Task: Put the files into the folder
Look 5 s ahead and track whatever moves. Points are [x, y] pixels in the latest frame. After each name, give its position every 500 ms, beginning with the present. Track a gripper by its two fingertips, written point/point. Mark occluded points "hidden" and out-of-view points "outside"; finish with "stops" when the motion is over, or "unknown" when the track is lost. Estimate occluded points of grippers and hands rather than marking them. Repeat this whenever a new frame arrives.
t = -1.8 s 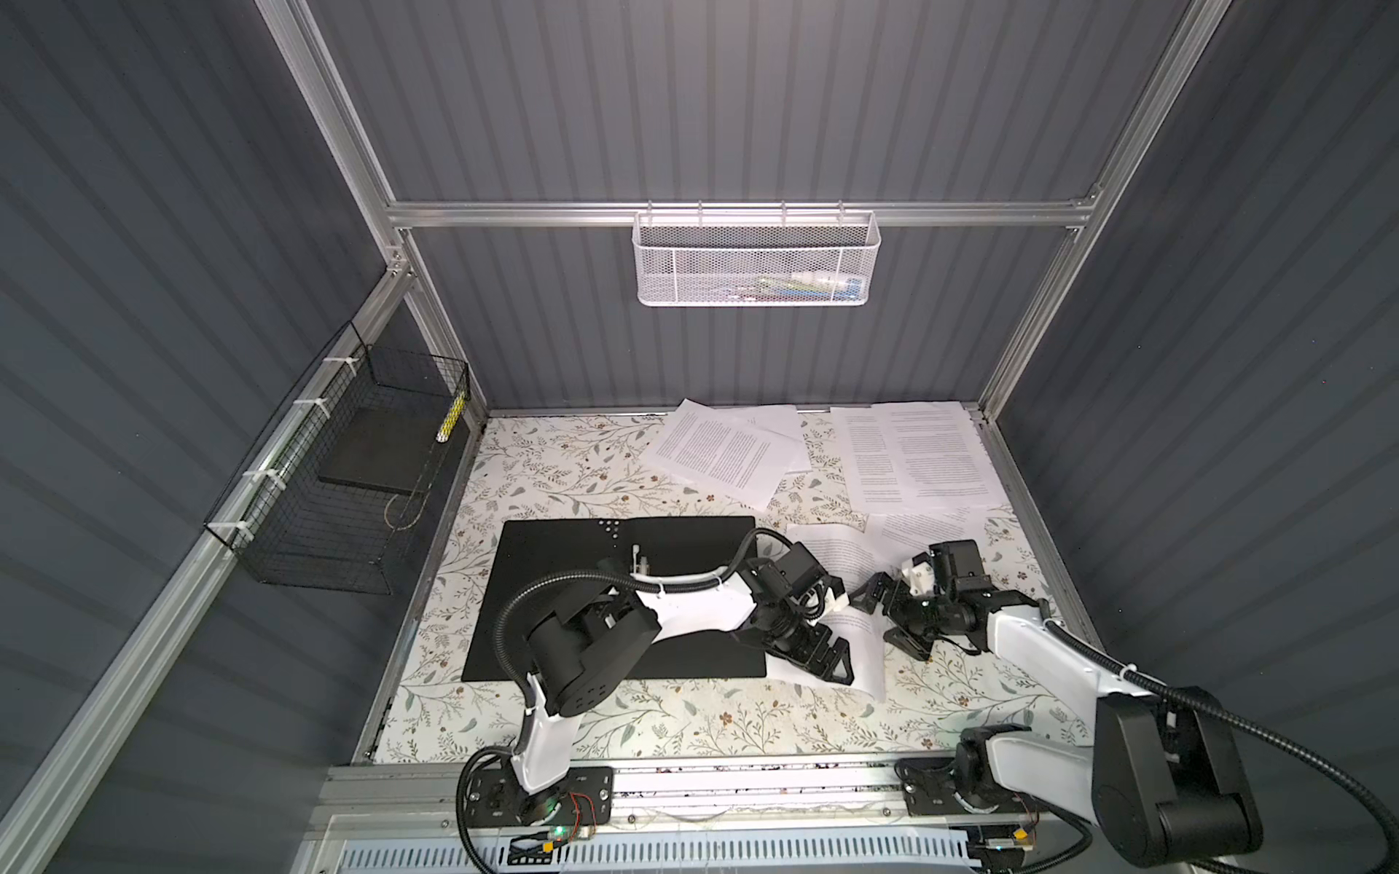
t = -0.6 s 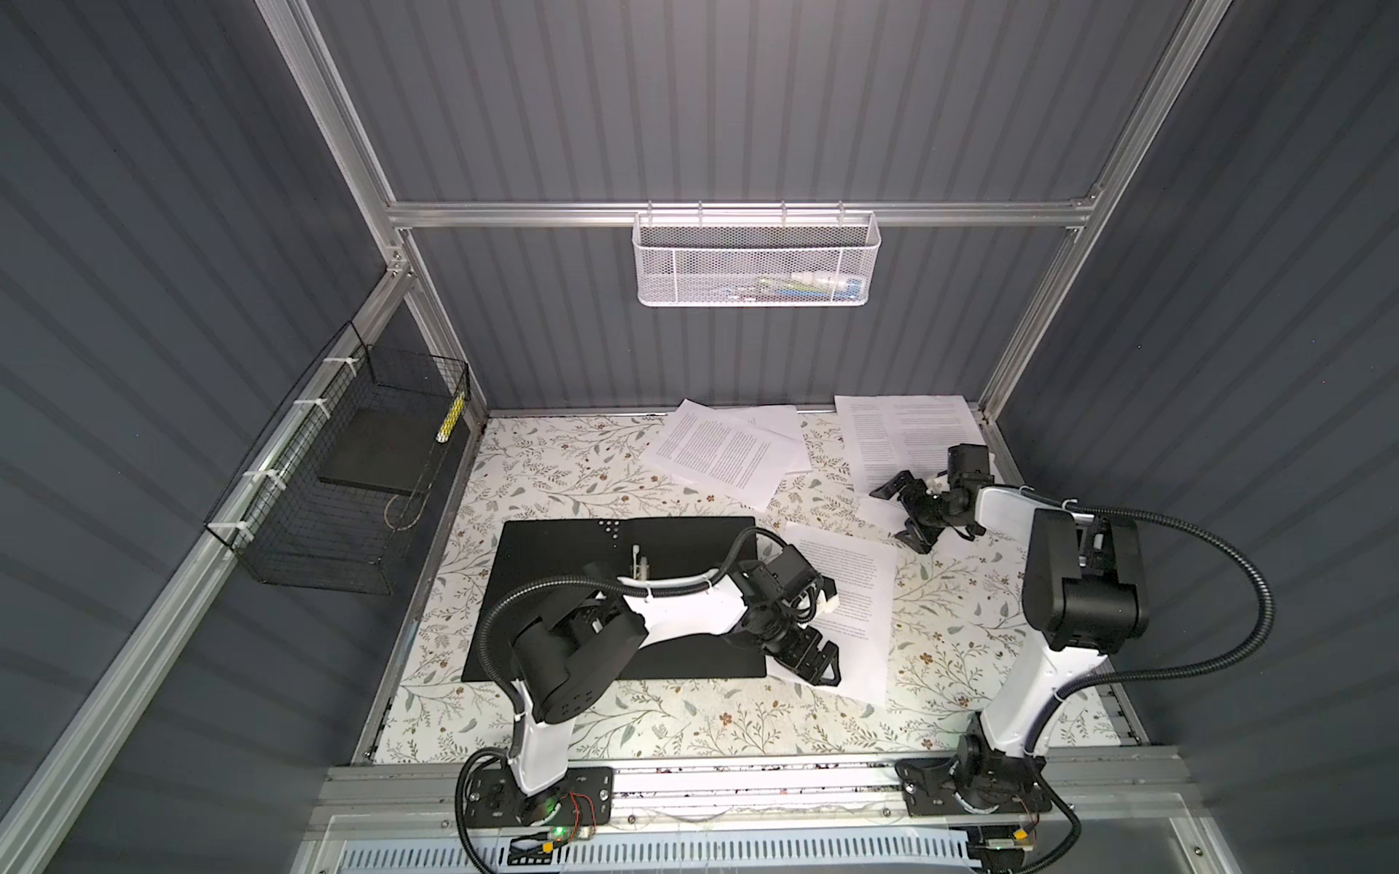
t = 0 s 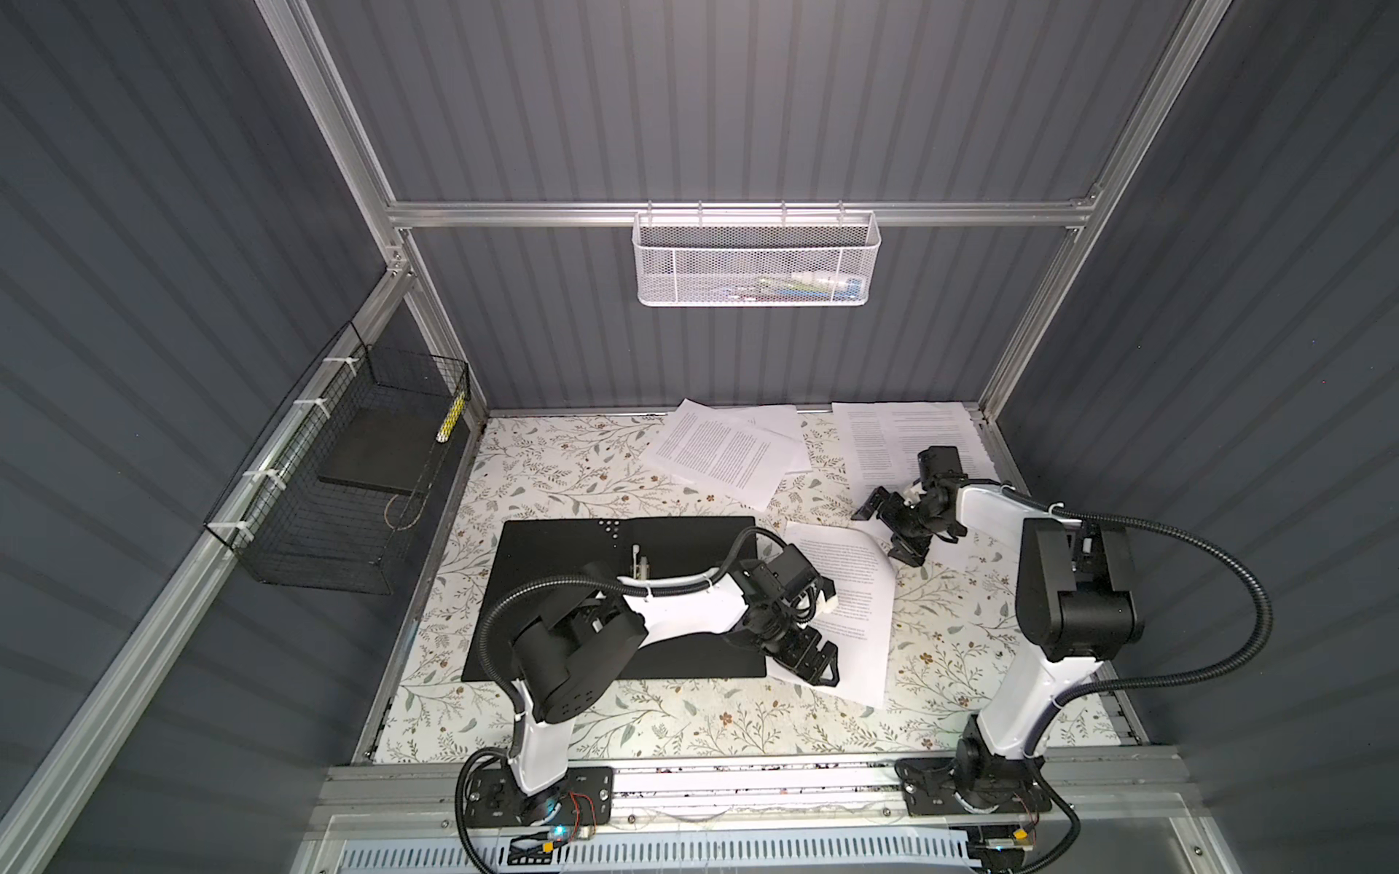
printed paper sheet: [835, 610] [830, 603] [826, 597] [823, 592] [847, 571] [790, 542] [702, 528] [700, 583] [704, 584] [704, 594] [702, 603]
robot's left gripper: [794, 658]/[834, 681] [798, 653]/[838, 671] [798, 652]/[838, 670] [791, 644]/[831, 660] [773, 539]/[817, 564] [629, 561]/[689, 581] [567, 559]/[635, 565] [581, 560]/[647, 571] [591, 563]/[655, 576] stops
robot's right gripper: [853, 519]/[888, 553] [844, 547]/[875, 584] [841, 572]/[861, 593] [854, 586]/[856, 587] [872, 553]/[873, 554] [777, 505]/[778, 505] [731, 520]/[733, 521] [734, 586]/[736, 587] [744, 583]/[745, 583] [747, 589]/[748, 589] [740, 594]/[741, 594]

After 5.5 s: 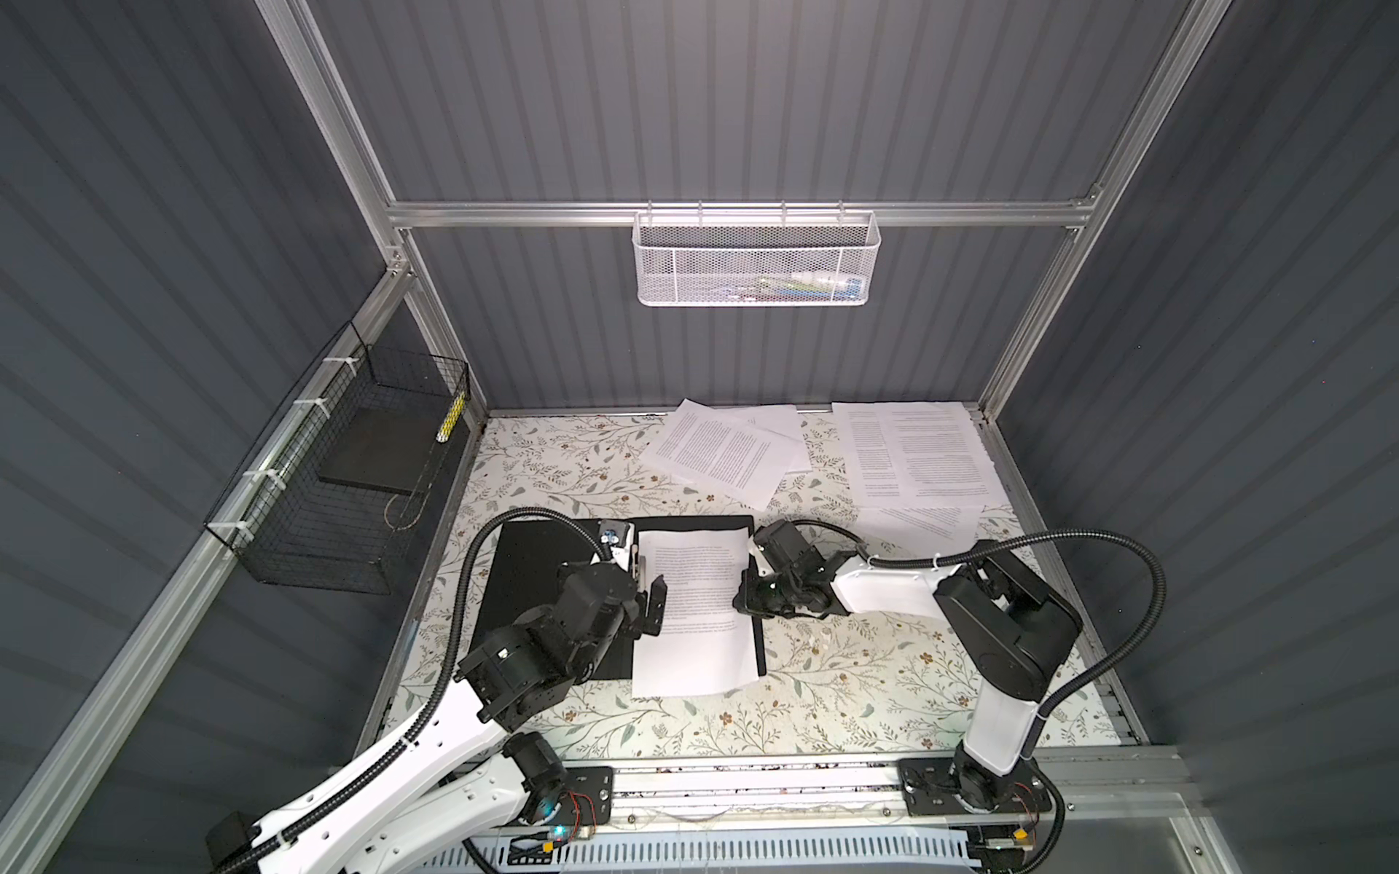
robot's right gripper: [734, 603]/[735, 603] [740, 598]/[741, 598] [736, 588]/[738, 589] [736, 591]/[738, 591] [736, 589]/[738, 590] [734, 588]/[736, 589] [733, 588]/[736, 589] [732, 587]/[736, 588] [728, 584]/[737, 587] [720, 576]/[752, 587] [751, 523]/[798, 537]

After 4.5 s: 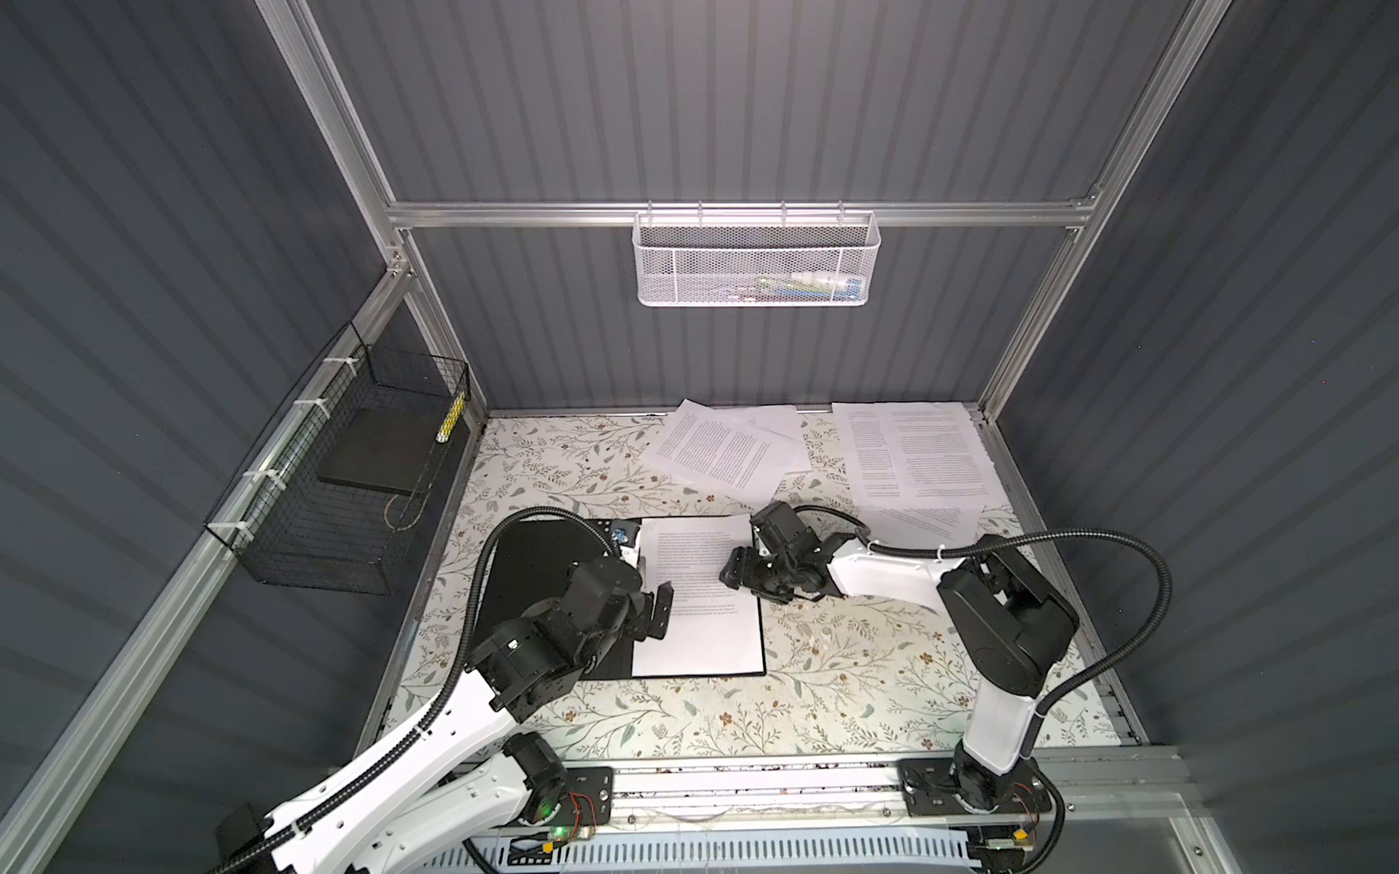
printed paper sheet: [719, 454] [719, 454] [719, 454] [727, 463] [748, 485] [780, 536] [797, 556] [804, 560] [814, 571] [827, 609] [828, 614]
robot's left gripper: [607, 569]/[668, 586] [608, 570]/[669, 586] [607, 569]/[668, 586] [606, 569]/[667, 585] [606, 569]/[667, 585] [614, 572]/[674, 590] [739, 591]/[790, 612] [835, 598]/[883, 620] [838, 632]/[885, 655] [795, 677]/[841, 704] [791, 675]/[837, 703]
robot's right gripper: [720, 576]/[752, 587] [751, 523]/[798, 537] [717, 472]/[758, 484] [717, 484]/[755, 501] [763, 514]/[800, 538] [788, 578]/[825, 607] [847, 528]/[883, 561] [876, 525]/[910, 560] [872, 526]/[906, 560] [828, 514]/[868, 537] [837, 530]/[884, 547]

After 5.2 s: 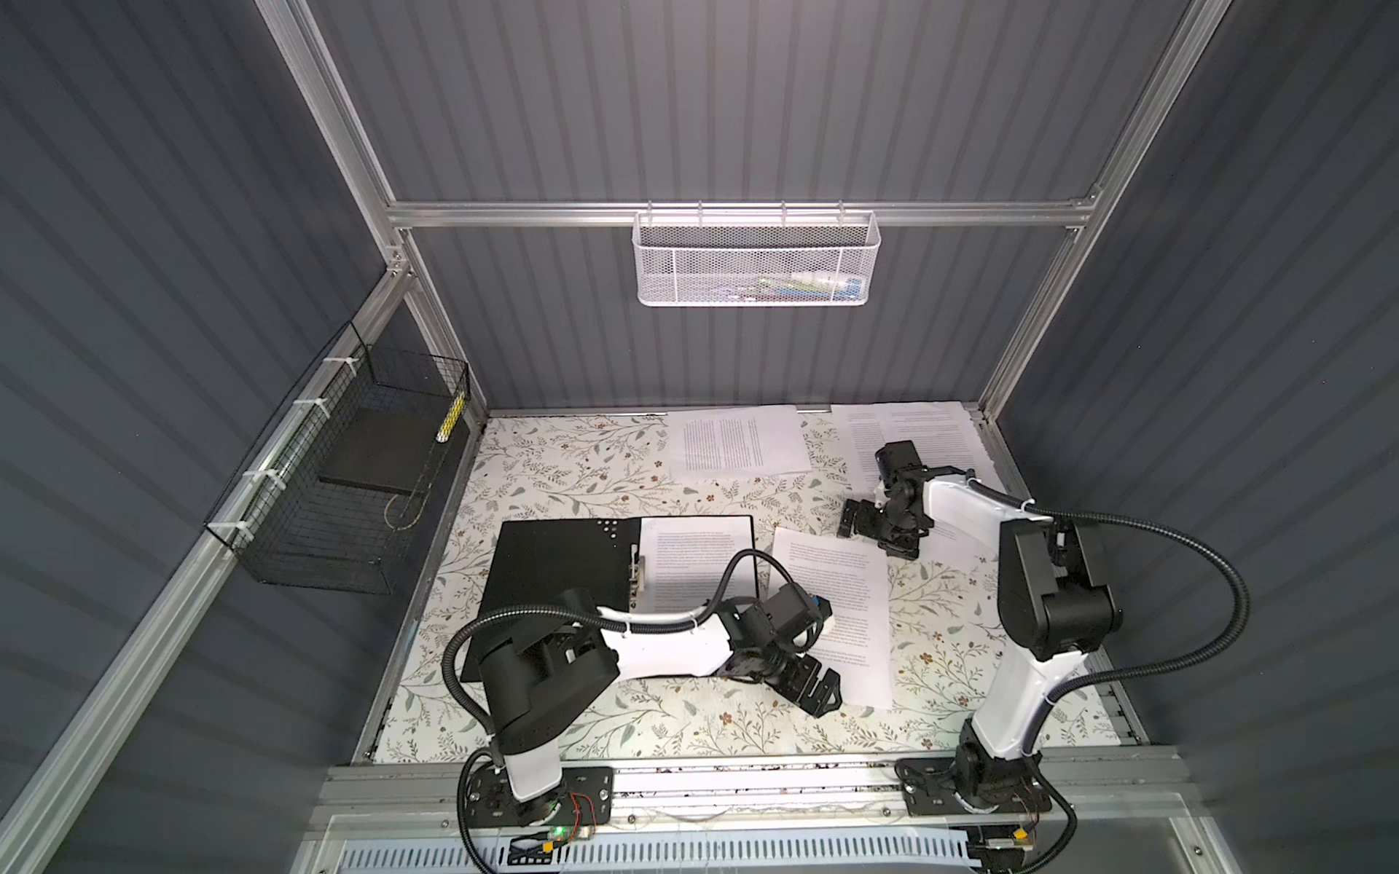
printed paper sheet: [828, 614] [828, 614] [842, 603] [844, 595] [846, 588] [843, 587] [851, 582] [858, 563] [794, 529] [721, 530] [713, 585]
robot's left gripper: [791, 675]/[837, 703] [790, 674]/[836, 702] [804, 666]/[849, 695] [816, 657]/[861, 686] [817, 656]/[862, 685] [818, 656]/[862, 685] [816, 634]/[862, 661] [721, 562]/[772, 601] [632, 562]/[693, 591] stops
robot's right gripper: [838, 535]/[885, 551] [832, 538]/[879, 555] [824, 560]/[867, 581] [838, 552]/[871, 581] [851, 555]/[876, 575] [865, 572]/[876, 580] [884, 576]/[886, 577] [880, 556]/[882, 557] [776, 502]/[778, 503] [760, 527]/[761, 527] [747, 580]/[749, 580]

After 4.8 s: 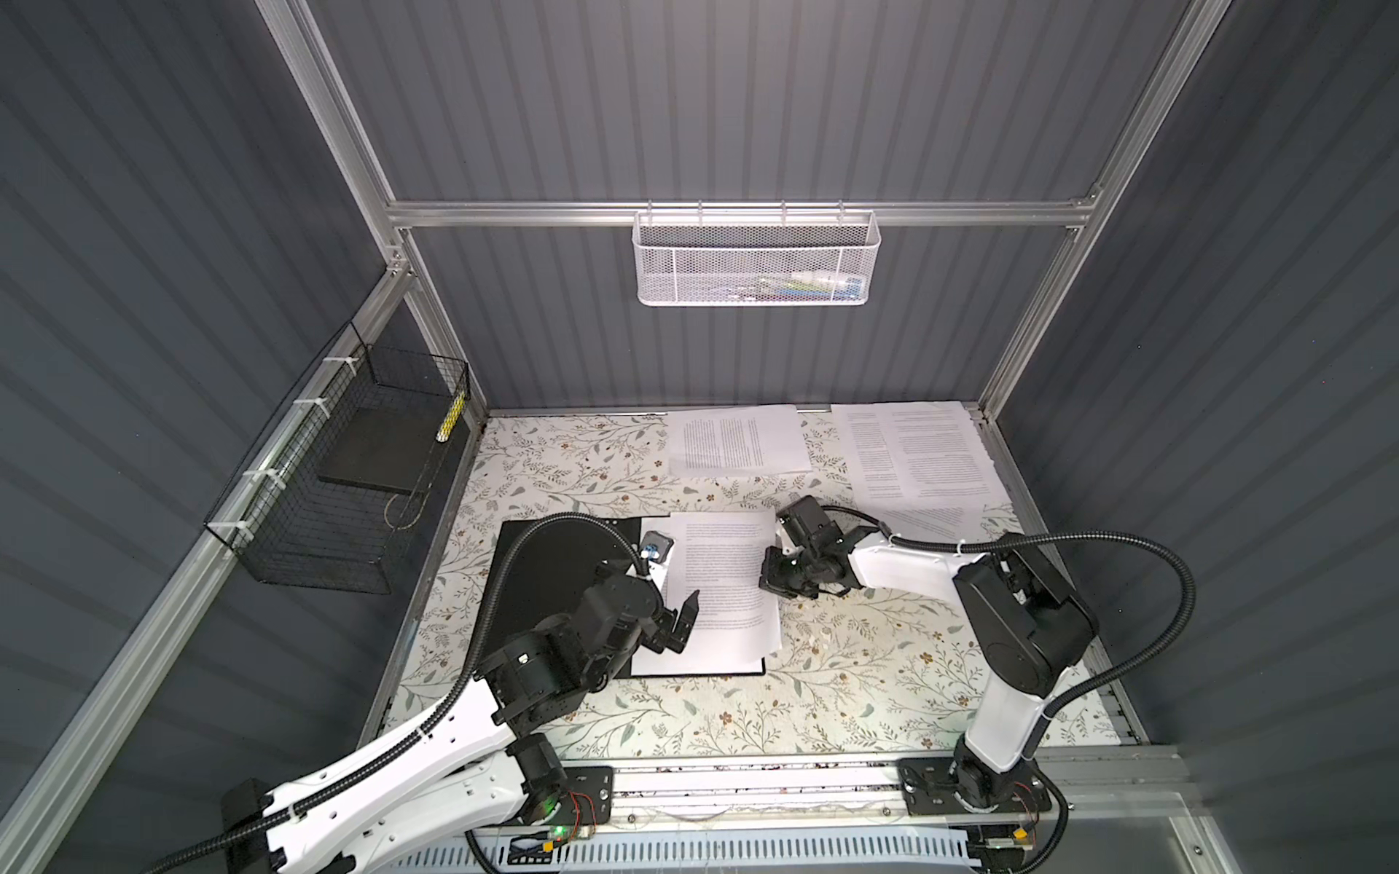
robot's right gripper: [759, 584]/[761, 585] [739, 581]/[740, 582] [729, 584]/[731, 585] [727, 586]/[729, 587] [726, 588]/[727, 588] [729, 590]/[731, 591] [733, 597]/[735, 597] [729, 590]/[730, 591] [727, 589]/[728, 590] [725, 590]/[726, 591] [719, 587]/[738, 593]

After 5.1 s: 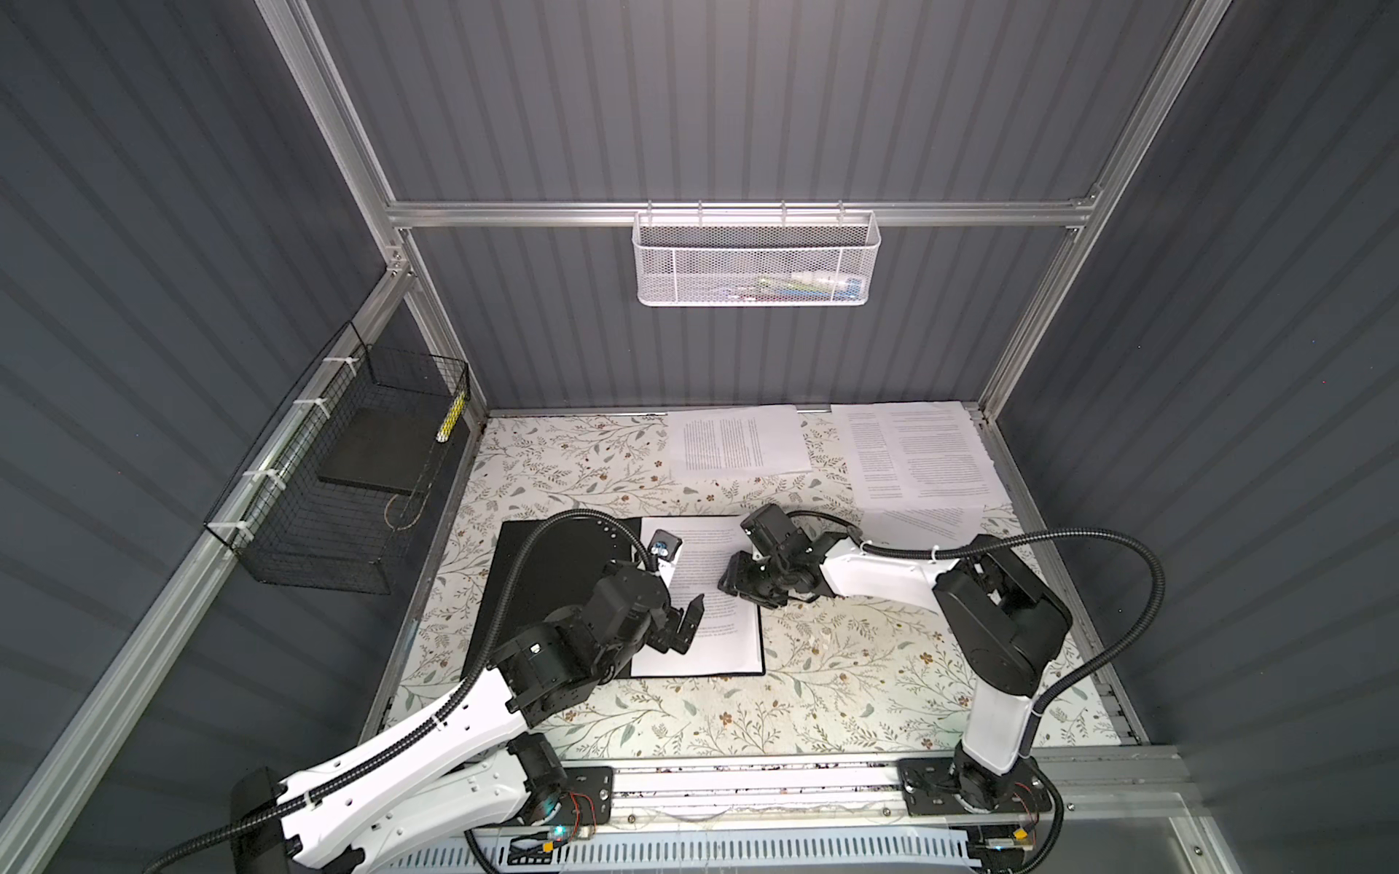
printed paper sheet: [737, 441] [737, 441] [737, 441] [737, 441] [754, 461] [791, 506] [822, 537] stops
robot's left gripper: [644, 567]/[700, 597] [644, 568]/[700, 598] [645, 568]/[701, 599] [644, 568]/[700, 599] [643, 567]/[699, 598] [636, 564]/[694, 594] [694, 589]/[745, 620] [701, 603]/[752, 621] [641, 580]/[696, 589] [629, 583]/[684, 596] [630, 583]/[684, 598]
robot's right gripper: [718, 586]/[741, 594] [742, 558]/[791, 568] [763, 453]/[804, 470] [765, 436]/[796, 461] [771, 446]/[804, 472] [814, 517]/[851, 548] [852, 561]/[887, 601] [837, 560]/[878, 589] [738, 562]/[779, 582] [755, 518]/[793, 542] [741, 535]/[766, 550]

